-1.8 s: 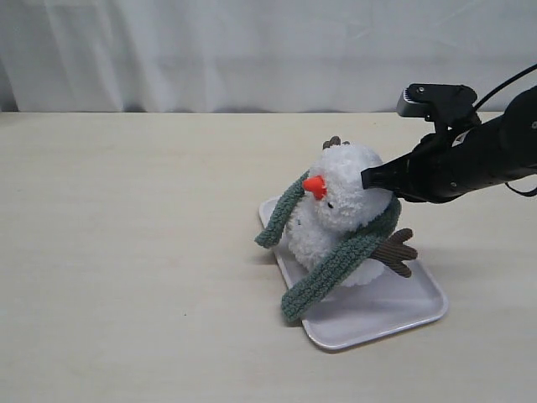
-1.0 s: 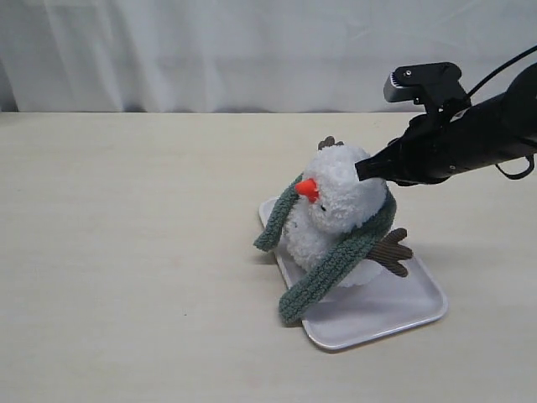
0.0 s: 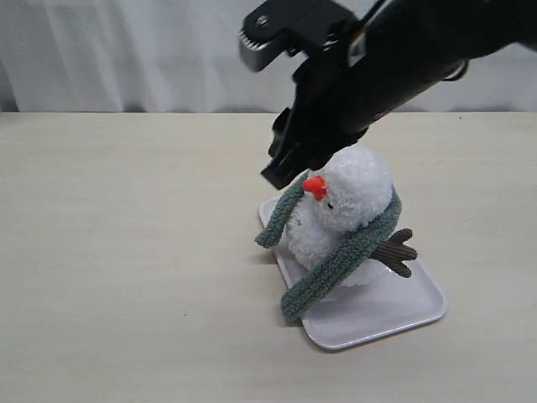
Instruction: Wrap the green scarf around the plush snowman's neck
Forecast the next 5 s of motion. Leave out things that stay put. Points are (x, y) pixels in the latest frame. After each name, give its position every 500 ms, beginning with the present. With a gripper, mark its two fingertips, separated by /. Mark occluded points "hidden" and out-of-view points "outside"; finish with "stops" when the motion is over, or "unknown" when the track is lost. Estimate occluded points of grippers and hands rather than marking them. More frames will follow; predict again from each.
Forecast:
robot's right gripper: (274, 160)/(298, 133) (263, 242)/(265, 207) (285, 266)/(278, 224) (277, 246)/(266, 207) (270, 232)/(270, 229) (262, 235)/(258, 221) (275, 252)/(257, 213) (268, 229)/(267, 226) (245, 236)/(244, 232) (261, 241)/(253, 212) (277, 252)/(256, 213)

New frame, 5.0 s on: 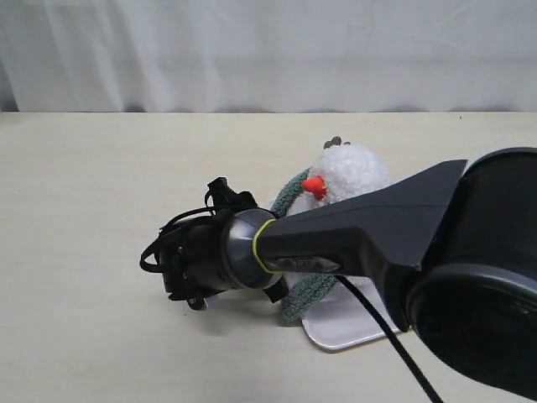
robot's right gripper: (277, 252)/(256, 213) (275, 234)/(273, 231) (255, 228)/(254, 225) (241, 271)/(240, 268) (245, 263)/(244, 259) (304, 327)/(299, 272) (336, 317)/(321, 271) (324, 277)/(323, 274) (316, 263)/(315, 259) (295, 242)/(294, 239) (276, 207)/(282, 193)

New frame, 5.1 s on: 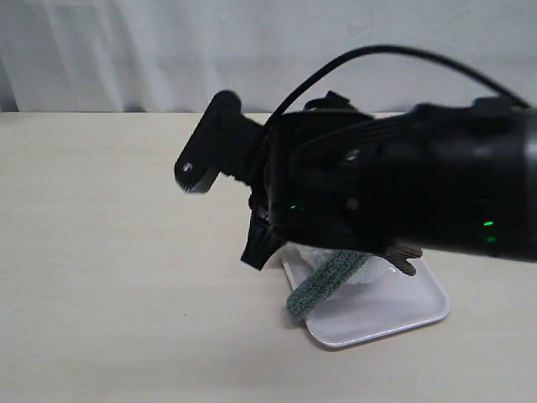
white plush snowman: (348, 213) (348, 213) (338, 217) (328, 220) (322, 221) (325, 217) (326, 214) (327, 212) (329, 210) (332, 207) (332, 207)
green scarf: (336, 247) (336, 247) (328, 252) (321, 258) (321, 255) (334, 241) (336, 236) (335, 233) stops
white rectangular tray: (355, 264) (355, 264) (346, 267) (338, 271) (331, 265) (328, 244) stops
robot's right gripper: (277, 197)/(296, 163) (332, 177)/(404, 151) (335, 181)/(399, 165) (336, 200)/(372, 185) (330, 231)/(332, 191) (358, 215)/(345, 176) (354, 220)/(344, 166) (358, 210)/(352, 150) (350, 208)/(357, 132) (378, 189)/(393, 104) (408, 117)/(473, 29)

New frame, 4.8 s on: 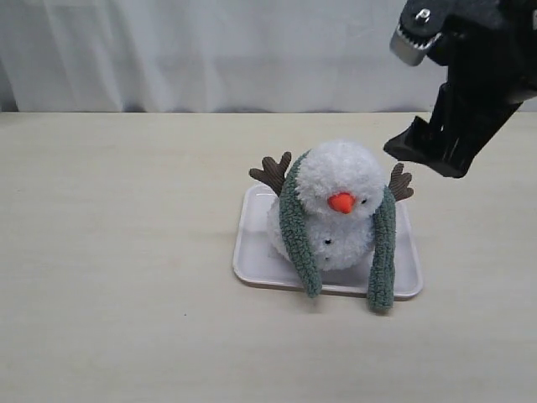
robot's right gripper: (394, 146)/(440, 56) (431, 91)/(521, 25) (474, 103)/outside (520, 77)/(527, 72) outside stops

